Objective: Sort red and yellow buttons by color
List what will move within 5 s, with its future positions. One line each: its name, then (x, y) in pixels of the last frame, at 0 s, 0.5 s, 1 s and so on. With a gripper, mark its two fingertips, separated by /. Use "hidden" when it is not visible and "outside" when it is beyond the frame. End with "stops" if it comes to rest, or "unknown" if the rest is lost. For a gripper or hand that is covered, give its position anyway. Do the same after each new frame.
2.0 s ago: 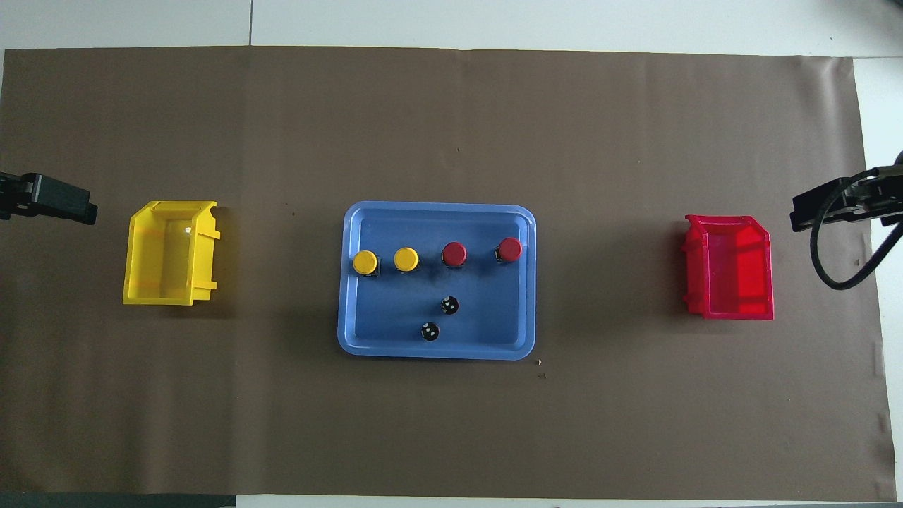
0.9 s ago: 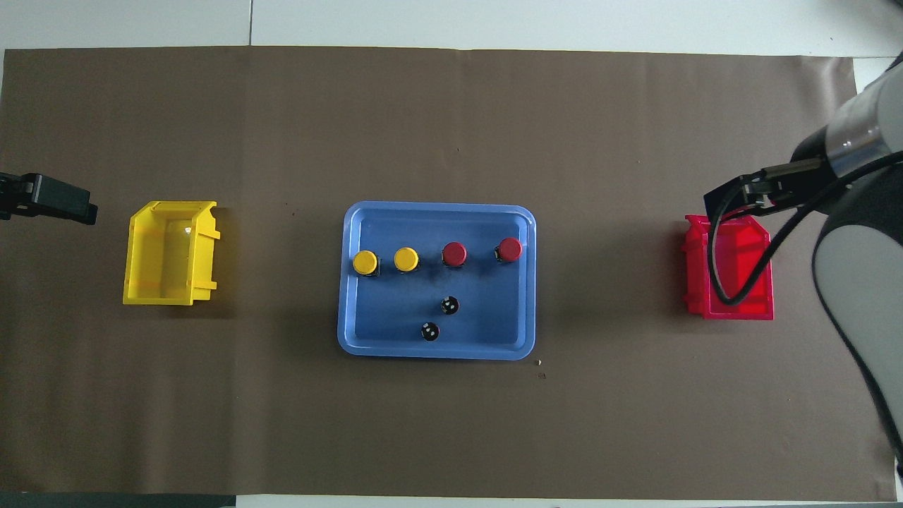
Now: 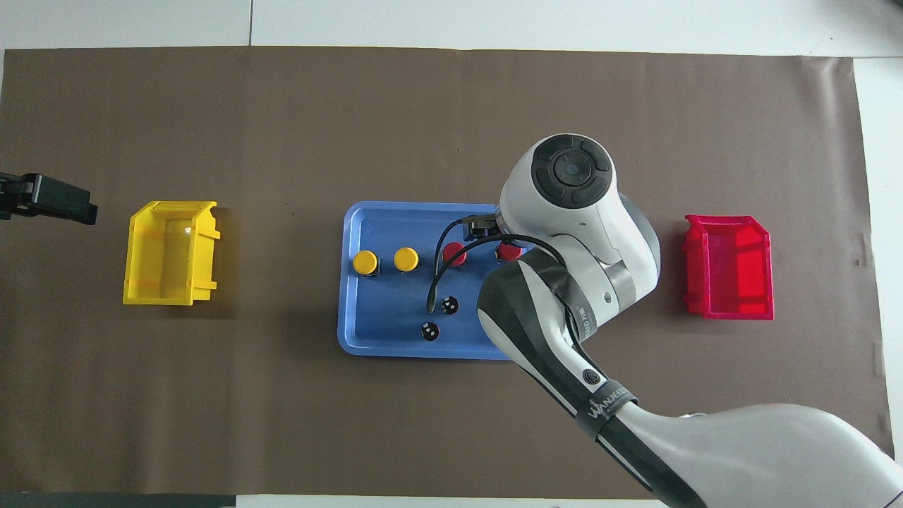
red push button: (508, 250) hidden hidden (539, 236) hidden hidden hidden hidden (734, 295) stops
yellow push button: (365, 262) (365, 262) (365, 262) (365, 262) (365, 262) (365, 262) (365, 262) hidden (322, 253) (168, 241) (143, 259)
robot's left gripper: (85, 214)/(6, 210) (86, 214)/(6, 210) (86, 213)/(6, 210) (86, 211)/(6, 211) (265, 217)/(204, 226) (371, 247)/(327, 255) (380, 256)/(338, 263) (376, 260)/(354, 264) (351, 249)/(325, 254) (177, 231)/(149, 235) (144, 251)/(119, 256)
robot's right gripper: (537, 230)/(484, 234) (537, 242)/(495, 246) (529, 243)/(499, 245) (562, 226)/(537, 229) (752, 235)/(725, 243) (765, 258)/(741, 266) (753, 279)/(730, 286) (759, 280)/(722, 291) (772, 238)/(713, 255) (554, 231)/(490, 234) (481, 237)/(428, 237)

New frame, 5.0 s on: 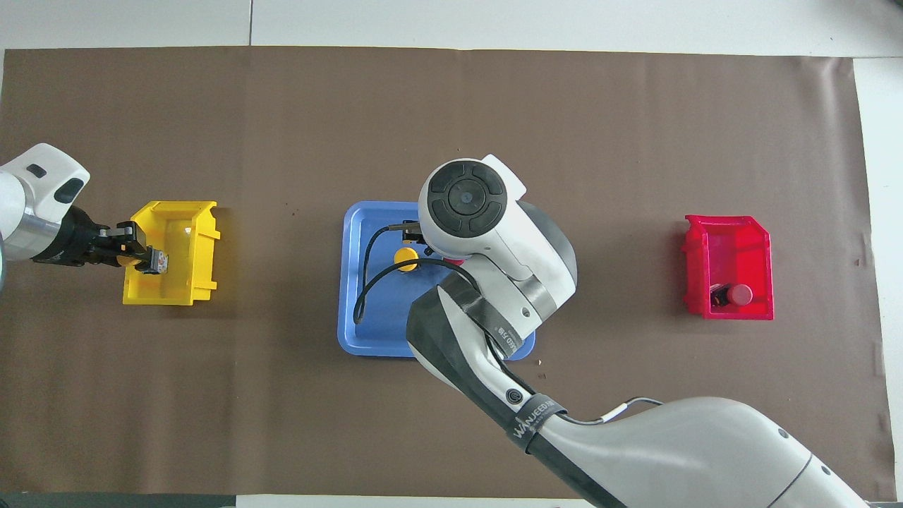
red push button: (454, 254) hidden hidden hidden hidden hidden hidden hidden (731, 253) stops
yellow push button: (142, 260) (161, 281) (167, 286) (167, 286) (167, 286) (167, 286) (167, 286) hidden (167, 286) stops
yellow push button: (406, 260) (406, 260) (406, 260) (406, 260) (406, 260) (406, 260) (406, 257) (316, 229) (194, 205) (150, 218) (162, 233)
robot's left gripper: (144, 251)/(119, 257) (165, 275)/(142, 280) (177, 273)/(141, 280) (148, 231)/(86, 240) (274, 215)/(210, 225) (423, 246)/(372, 262) (417, 252)/(382, 263) (356, 218)/(332, 224) (163, 190)/(136, 191) (147, 209)/(122, 209) (164, 231)/(140, 231)
robot's right gripper: (481, 237)/(428, 237) (479, 244)/(434, 245) (476, 251)/(441, 252) (497, 229)/(475, 231) (725, 207)/(702, 214) (760, 226)/(739, 234) (756, 241)/(736, 249) (746, 246)/(726, 254) (776, 234)/(727, 254) (829, 208)/(760, 227) (884, 204)/(807, 214)

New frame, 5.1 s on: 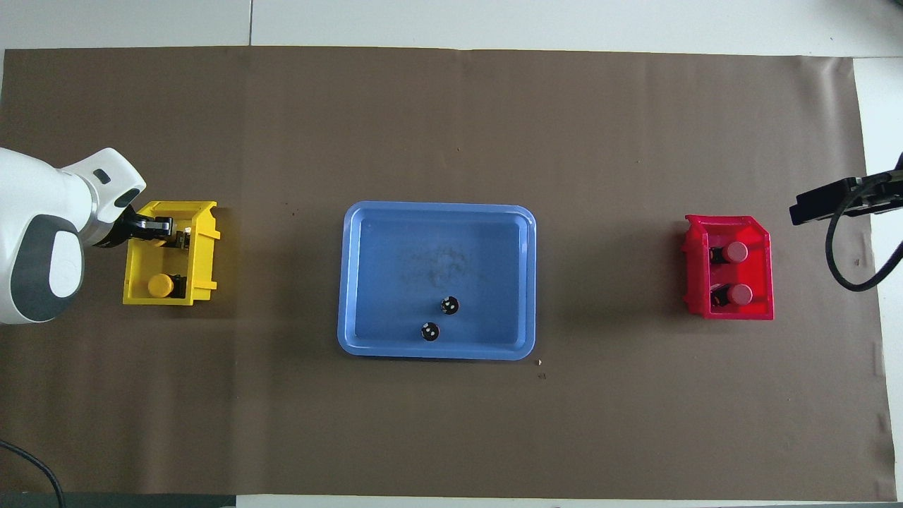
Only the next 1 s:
robot's left gripper: (168, 233)/(144, 233) (175, 234)/(141, 233) (136, 201)/(77, 200)
robot's right gripper: (876, 203)/(799, 214) (878, 213)/(798, 224) (892, 217)/(811, 224)

